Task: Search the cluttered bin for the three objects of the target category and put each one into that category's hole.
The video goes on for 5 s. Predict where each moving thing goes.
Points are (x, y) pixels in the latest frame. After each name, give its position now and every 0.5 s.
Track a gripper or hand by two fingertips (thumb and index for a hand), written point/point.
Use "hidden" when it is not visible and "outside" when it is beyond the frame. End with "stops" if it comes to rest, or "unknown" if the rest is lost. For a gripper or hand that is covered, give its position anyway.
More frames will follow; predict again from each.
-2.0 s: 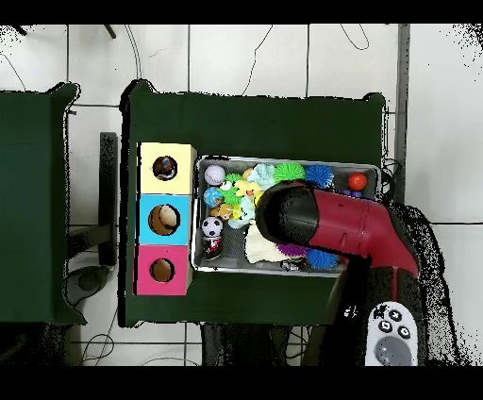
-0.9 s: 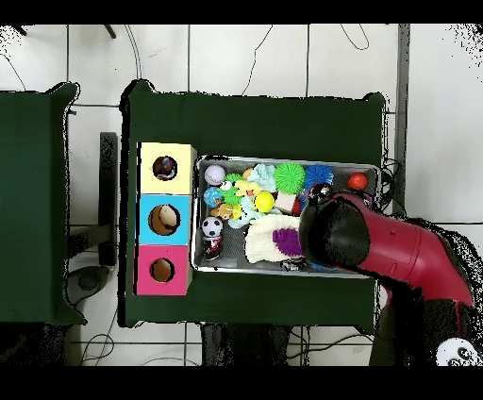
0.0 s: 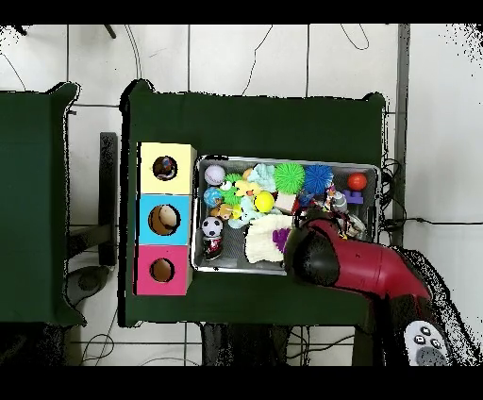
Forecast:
cream knitted cloth: (285, 238) (285, 238) (285, 238) (285, 238) (285, 238) (285, 238) (286, 238) (282, 238) (271, 237) (257, 236) (245, 236)
purple spiky ball: (288, 242) (288, 242) (288, 242) (288, 242) (289, 243) (294, 244) (298, 245) (296, 245) (287, 244) (270, 244) (255, 243)
blue spiky ball: hidden (325, 253) (325, 251) (325, 251) (325, 250) (326, 249) (326, 249) (324, 248) (318, 246) (308, 244) (302, 243)
gripper: (319, 206)/(319, 206) (305, 214)/(305, 214) (303, 218)/(303, 218) (296, 219)/(311, 220) (302, 229)/(317, 231) (311, 240)/(325, 243) (320, 234)/(334, 238) (318, 229)/(332, 232) (303, 225)/(317, 227) (284, 224)/(298, 225) (260, 221)/(273, 221)

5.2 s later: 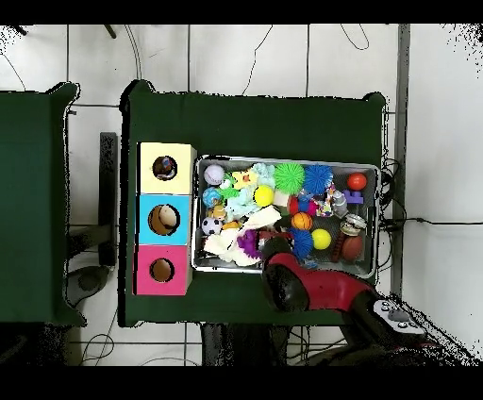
cream knitted cloth: (241, 236) (238, 235) (236, 234) (238, 231) (247, 227) (262, 219) (276, 219) (285, 221) (294, 222) (293, 222) (280, 216)
purple spiky ball: (251, 243) (247, 242) (247, 241) (251, 242) (259, 247) (268, 247) (270, 246) (273, 247) (276, 247) (277, 247) hidden
yellow ball: (263, 195) (262, 189) (261, 186) (261, 183) stops
human hand: outside outside outside outside outside outside outside (60, 28)/(62, 44) (50, 30)/(63, 56) (64, 30)/(70, 51) (57, 32)/(59, 49)
gripper: (260, 221)/(274, 221) (263, 218)/(263, 218) (263, 217)/(263, 217) (268, 209)/(268, 209) (288, 205)/(288, 205) (306, 205)/(306, 205) (321, 216)/(321, 216) (330, 225)/(330, 225) (341, 227)/(341, 227) (333, 227)/(333, 227) (282, 215)/(282, 215)

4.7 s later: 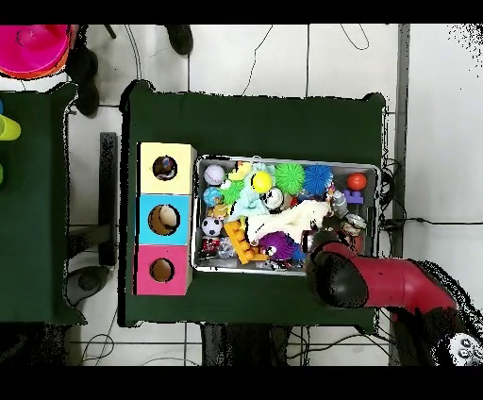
cream knitted cloth: (290, 222) (273, 212) stops
polka-dot cloth item: (326, 202) (326, 202) (326, 202) (326, 202) (326, 202) (326, 202) (326, 202) (326, 202) (328, 202) (336, 203) (342, 204)
human hand: (69, 29)/(71, 48) (49, 33)/(52, 50) (41, 31)/(42, 47) (36, 29)/(35, 45) outside (24, 31)/(22, 47) (19, 29)/(20, 38) outside outside outside outside
gripper: (320, 225)/(320, 225) (261, 210)/(261, 210) (249, 206)/(256, 205) (258, 207)/(273, 206) (278, 204)/(294, 205) (319, 206)/(335, 208) (322, 206)/(337, 207) (308, 196)/(323, 195) (311, 198)/(326, 197) (324, 200)/(339, 200) (331, 204)/(346, 204)

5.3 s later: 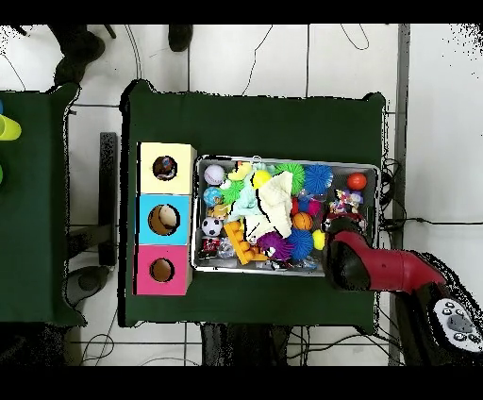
polka-dot cloth item: (343, 204) (348, 194) (345, 198) (341, 202) (337, 209) (328, 222) (320, 226) (317, 225) (318, 224) (319, 224) (321, 224)
purple toy block: (352, 198) hidden hidden (352, 209) (351, 212) (348, 217) stops
gripper: (331, 203)/(346, 203) (336, 189)/(351, 188) (338, 190)/(341, 190) (334, 193)/(334, 193) (334, 204)/(334, 204) (330, 221)/(330, 221) (329, 220)/(329, 220) (319, 210)/(319, 210) (309, 212)/(312, 212) (309, 222)/(325, 222) (324, 226)/(340, 227)

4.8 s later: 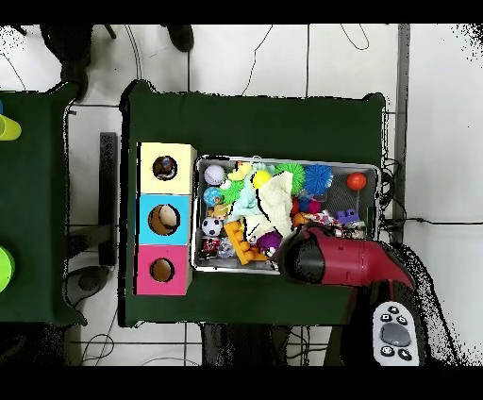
polka-dot cloth item: (320, 224) (324, 223) (327, 223) (327, 227) (328, 228) (328, 226) (321, 223) (314, 214) (308, 202) (294, 192) (261, 186)
purple toy block: (346, 217) (346, 217) (346, 217) (347, 214) (348, 211) (349, 208) stops
gripper: (317, 225)/(333, 225) (330, 229)/(346, 229) (331, 229)/(346, 229) (332, 234)/(347, 235) (338, 230)/(339, 230) (337, 229)/(338, 229) (330, 226)/(332, 226) (322, 217)/(323, 217) (320, 203)/(321, 203) (308, 196)/(309, 196) (272, 191)/(273, 191)

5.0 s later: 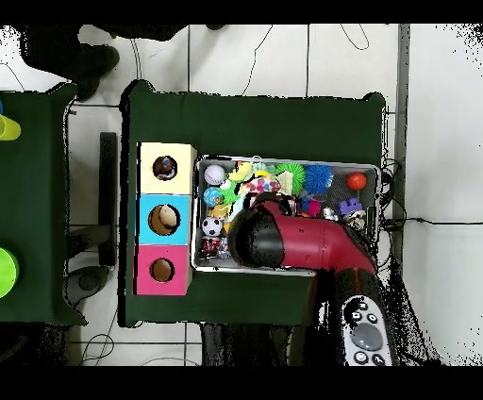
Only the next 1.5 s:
polka-dot cloth item: (261, 186) (240, 180) (235, 173) (231, 149)
gripper: (275, 192)/(276, 192) (251, 186)/(252, 186) (252, 181)/(253, 182) (248, 162)/(250, 162)

